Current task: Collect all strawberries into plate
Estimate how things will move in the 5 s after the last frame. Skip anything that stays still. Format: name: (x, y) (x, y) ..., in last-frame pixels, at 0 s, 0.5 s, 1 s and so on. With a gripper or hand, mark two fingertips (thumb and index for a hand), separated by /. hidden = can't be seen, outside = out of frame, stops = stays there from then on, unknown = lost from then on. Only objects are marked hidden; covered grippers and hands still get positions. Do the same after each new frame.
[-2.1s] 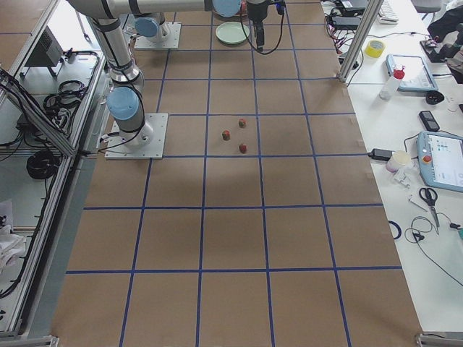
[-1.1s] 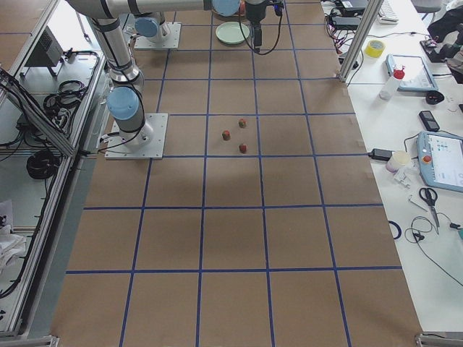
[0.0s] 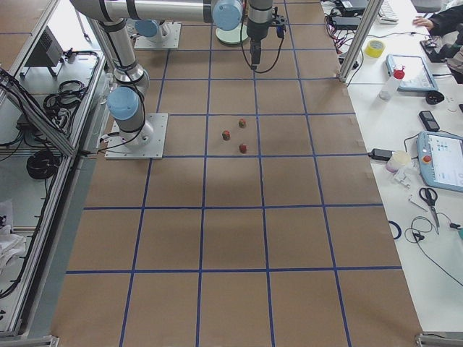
red strawberry: (242, 124) (242, 124) (242, 124) (242, 124) (242, 124) (242, 123) (243, 112) (244, 100) (245, 92) hidden hidden
human hand: (417, 25)/(412, 22) (412, 23)/(407, 20) (406, 21)/(401, 18) (403, 19)/(398, 16) stops
robot's right gripper: (252, 54)/(253, 69) (243, 83)/(245, 98) (243, 106)/(244, 120) (240, 115)/(242, 129) (241, 117)/(242, 130) (241, 120)/(242, 129) (244, 119)/(245, 125) (245, 106)/(246, 112) (244, 83)/(244, 88) (243, 68)/(242, 73) (243, 65)/(241, 73)

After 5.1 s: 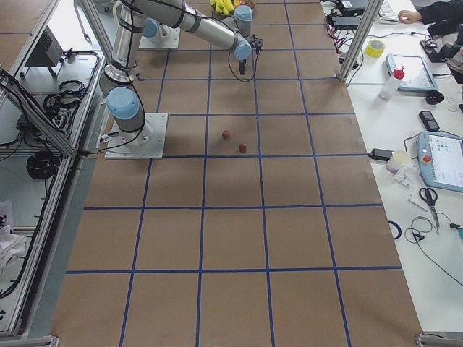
red strawberry: (226, 135) (226, 135) (226, 135) (226, 135) (226, 135) (226, 135) (227, 123) (228, 108) (230, 93) (232, 84) (234, 74)
human hand: (403, 17)/(399, 15) (404, 17)/(400, 15) (405, 16)/(401, 14) (407, 16)/(402, 14) (410, 15)/(405, 13) (413, 14)/(407, 12) outside outside outside outside outside
robot's right gripper: (243, 64)/(242, 74) (245, 75)/(245, 86) (241, 100)/(240, 114) (239, 122)/(237, 135) (230, 128)/(228, 141) (227, 133)/(225, 141) (227, 134)/(226, 139) (231, 116)/(231, 121) (229, 88)/(228, 93) (232, 71)/(231, 75) (235, 68)/(232, 74)

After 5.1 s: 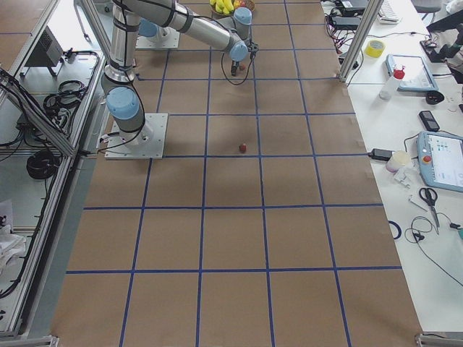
red strawberry: (243, 148) (243, 148) (243, 148) (243, 148) (243, 148) (243, 148) (243, 137) (243, 127) hidden hidden hidden
robot's right gripper: (235, 67)/(233, 75) (245, 73)/(243, 85) (252, 101)/(254, 115) (248, 129)/(251, 145) (244, 139)/(247, 154) (243, 144)/(244, 152) (240, 144)/(241, 150) (243, 123)/(244, 128) (240, 89)/(239, 94) (233, 58)/(232, 63) (228, 56)/(227, 61)

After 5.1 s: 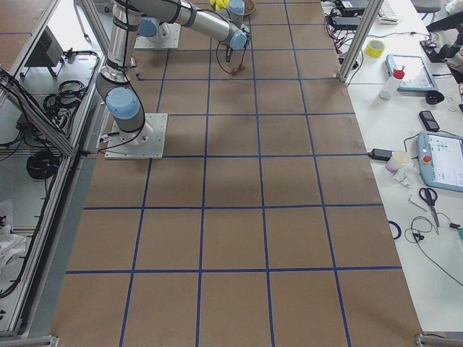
robot's left gripper: outside/(233, 3) outside/(233, 3) outside/(233, 3) outside/(234, 4) (231, 2)/(235, 10) (227, 19)/(232, 28) (222, 33)/(226, 43) (224, 46)/(228, 56) (226, 53)/(229, 62) (226, 57)/(229, 64) (227, 61)/(228, 64)
robot's right gripper: (228, 57)/(227, 61) (229, 54)/(227, 63) (236, 48)/(235, 59) (244, 46)/(245, 58) (250, 26)/(251, 39) (257, 28)/(258, 42) (258, 32)/(258, 46) (255, 34)/(256, 48) (264, 42)/(262, 57) (259, 44)/(258, 60) (258, 43)/(258, 59)

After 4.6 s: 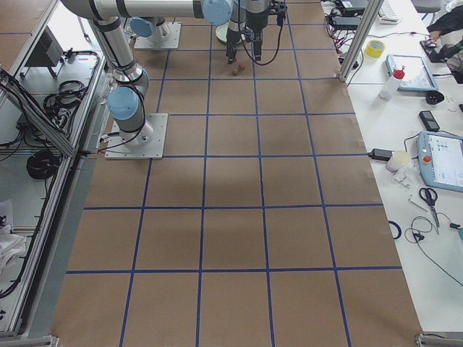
robot's left gripper: (226, 57)/(229, 64) (227, 61)/(228, 63) (232, 59)/(232, 60) (231, 56)/(233, 60) (235, 51)/(238, 59) (240, 52)/(237, 59) (240, 56)/(235, 63) (242, 57)/(236, 64) (242, 59)/(236, 64) stops

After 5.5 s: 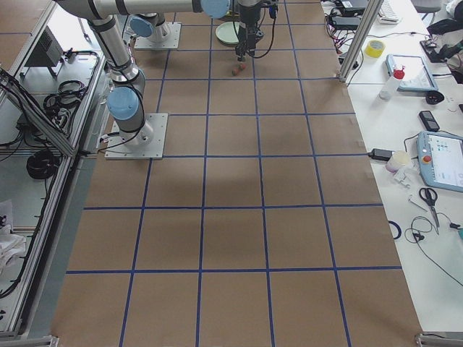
red strawberry: (241, 59) hidden hidden hidden hidden hidden hidden (239, 30) stops
robot's left gripper: (241, 59)/(239, 61) (242, 48)/(239, 51) (243, 28)/(241, 31) (235, 23)/(234, 26) (236, 22)/(235, 29) (239, 30)/(242, 39) (239, 45)/(249, 52) (237, 57)/(248, 64) (237, 64)/(246, 70) (240, 66)/(244, 69) (248, 48)/(250, 52)

